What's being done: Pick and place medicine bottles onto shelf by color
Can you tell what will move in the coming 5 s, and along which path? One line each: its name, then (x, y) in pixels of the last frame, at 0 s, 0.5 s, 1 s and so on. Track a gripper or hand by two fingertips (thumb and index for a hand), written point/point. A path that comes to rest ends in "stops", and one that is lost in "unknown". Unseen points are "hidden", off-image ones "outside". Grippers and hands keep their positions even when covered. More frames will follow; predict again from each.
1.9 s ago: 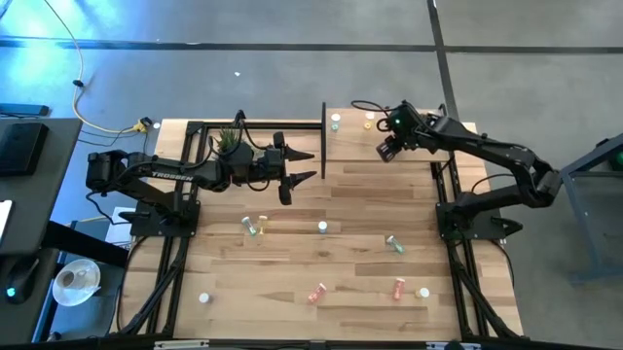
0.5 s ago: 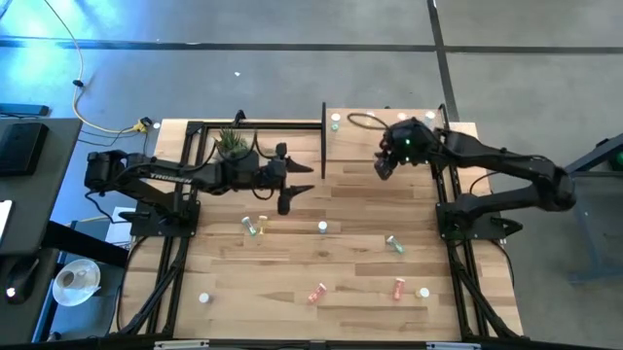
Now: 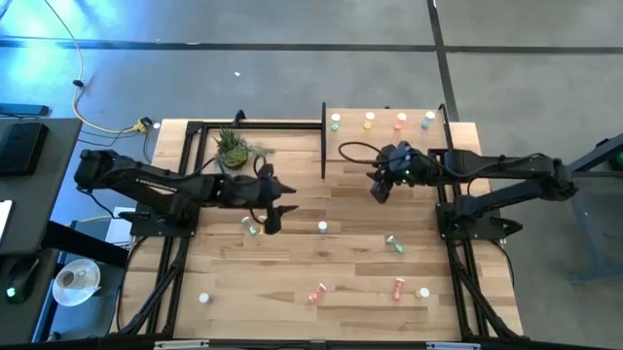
robot's left gripper: (296, 192)/(298, 206) (268, 219)/(275, 228) (251, 230)/(260, 235) (242, 224)/(254, 226) (242, 225)/(253, 227) (241, 228)/(253, 230) (239, 229)/(251, 231) (243, 227)/(248, 229) (247, 217)/(252, 220) (264, 194)/(268, 198) (300, 184)/(302, 190)
robot's right gripper: (367, 173)/(372, 166) (367, 176)/(372, 168) (368, 176)/(372, 168) (369, 177)/(372, 168) (369, 177)/(373, 168) (369, 177)/(373, 168) (369, 177)/(373, 168) (369, 177)/(373, 168) (368, 176)/(372, 168) (362, 182)/(366, 174) (352, 194)/(354, 185)

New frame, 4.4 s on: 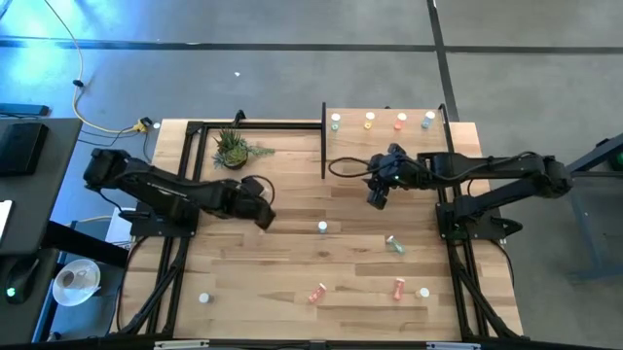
robot's left gripper: (258, 198)/(262, 202) (293, 186)/(295, 191) (310, 180)/(311, 186) (319, 184)/(319, 191) (319, 185)/(319, 191) (319, 184)/(319, 191) (320, 182)/(320, 189) (320, 181)/(321, 188) (320, 181)/(321, 188) (320, 179)/(321, 189) (318, 171)/(321, 189)
robot's right gripper: (364, 179)/(368, 171) (354, 194)/(357, 185) (343, 190)/(344, 181) (334, 190)/(335, 177) (322, 190)/(323, 174) (317, 189)/(320, 174) (318, 189)/(320, 174) (318, 186)/(320, 177) stops

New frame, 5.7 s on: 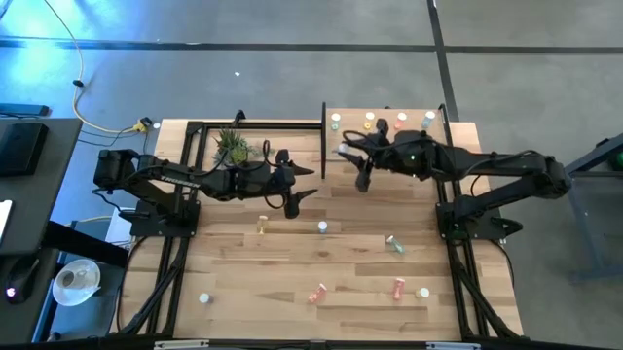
green medicine bottle with white cap: (341, 150) (349, 128) (343, 130) (337, 131) (336, 136) stops
robot's left gripper: (314, 173)/(318, 189) (310, 177)/(313, 193) (309, 178)/(312, 194) (308, 179)/(312, 194) (308, 179)/(312, 194) (309, 179)/(312, 194) (309, 179)/(312, 194) (306, 180)/(310, 196) (287, 199)/(293, 211) (272, 220)/(279, 231) (279, 213)/(284, 225)
robot's right gripper: (339, 151)/(342, 144) (348, 129)/(352, 123) (341, 130)/(345, 125) (333, 133)/(337, 128) (332, 137)/(335, 132) (332, 138)/(335, 133) (332, 140)/(337, 132) (335, 135)/(340, 127) (339, 147)/(343, 138) (346, 154)/(350, 144) (357, 187)/(360, 177)

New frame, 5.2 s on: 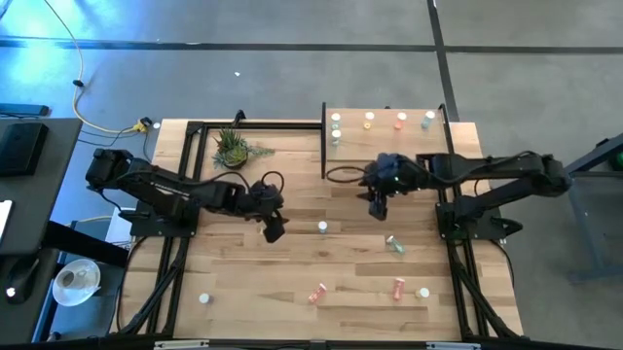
human hand: outside outside outside outside outside outside outside outside outside (481, 13)/(484, 24) (549, 33)/(549, 47)
robot's right gripper: (357, 196)/(359, 186) (348, 217)/(349, 207) (341, 222)/(341, 212) (330, 226)/(330, 216) (322, 229)/(322, 219) (324, 228)/(324, 218) (323, 226)/(322, 216) (323, 228)/(323, 218) (322, 227)/(322, 217) (320, 230)/(319, 221) (320, 231)/(319, 223)

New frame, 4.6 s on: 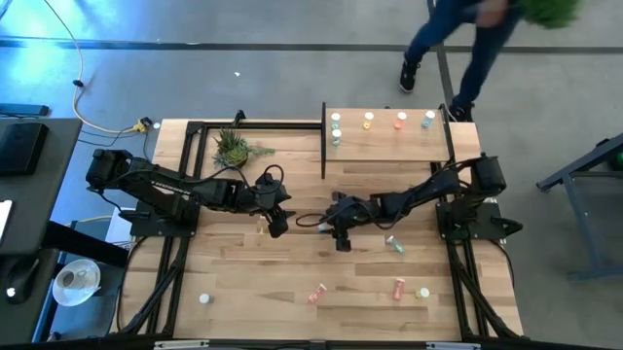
blue medicine bottle with white cap: (323, 227) (323, 227) (330, 215) (348, 185) (368, 158) (400, 143) (417, 137) (424, 138) (431, 138) hidden hidden
human hand: (481, 13)/(484, 24) (566, 38)/(565, 53) (603, 80)/(601, 97) (566, 150)/(568, 163) (537, 206)/(542, 216) outside outside outside outside outside outside
robot's right gripper: (320, 232)/(319, 222) (320, 231)/(320, 224) (320, 225)/(320, 218) (330, 196)/(331, 189) (364, 154)/(369, 148) (396, 134)/(402, 129) (418, 135)/(424, 132) (430, 135)/(437, 133) (432, 134)/(439, 134) (428, 133)/(435, 133) (427, 134)/(434, 134)

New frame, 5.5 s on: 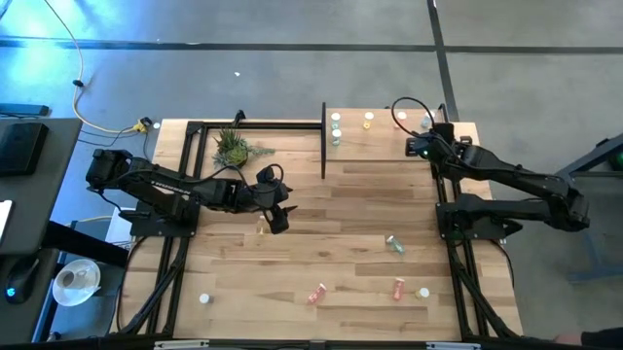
blue medicine bottle with white cap: hidden hidden (427, 137) (428, 137) (414, 146) (413, 146) (413, 146) hidden hidden hidden hidden
human hand: (559, 341)/(553, 342) (561, 342)/(555, 340) (559, 341)/(553, 339) (557, 340)/(550, 336) outside outside outside (567, 327)/(561, 323) (564, 339)/(557, 335) stops
robot's right gripper: (427, 134)/(435, 134) (426, 134)/(436, 134) (427, 133)/(437, 133) (426, 135)/(436, 135) (414, 141)/(423, 139) (405, 138)/(412, 134) (413, 145)/(419, 137) (405, 154)/(411, 142) stops

